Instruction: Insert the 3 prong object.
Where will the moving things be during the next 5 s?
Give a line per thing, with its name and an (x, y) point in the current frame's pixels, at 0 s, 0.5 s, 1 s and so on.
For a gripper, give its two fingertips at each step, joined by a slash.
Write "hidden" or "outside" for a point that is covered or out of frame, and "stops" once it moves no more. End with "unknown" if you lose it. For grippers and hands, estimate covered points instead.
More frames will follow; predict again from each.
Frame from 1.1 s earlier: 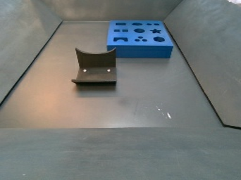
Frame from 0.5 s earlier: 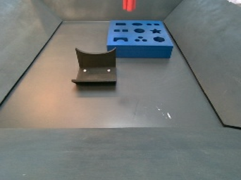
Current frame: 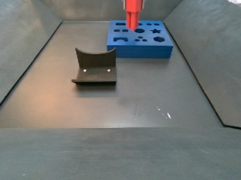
red three-prong peg: (133, 11) (134, 21) (140, 21) (148, 23) (146, 22) (144, 22) (144, 22) (143, 22) (142, 24) (141, 31) (141, 36)
robot gripper: (125, 9)/(143, 9) (125, 20)/(144, 19) (131, 20)/(150, 20) (139, 21)/(158, 21) (137, 20)/(155, 22) (136, 20)/(153, 23) (136, 20)/(152, 23) (136, 19)/(151, 24) (136, 21)/(149, 26) (135, 28)/(148, 33) (135, 34)/(148, 38)

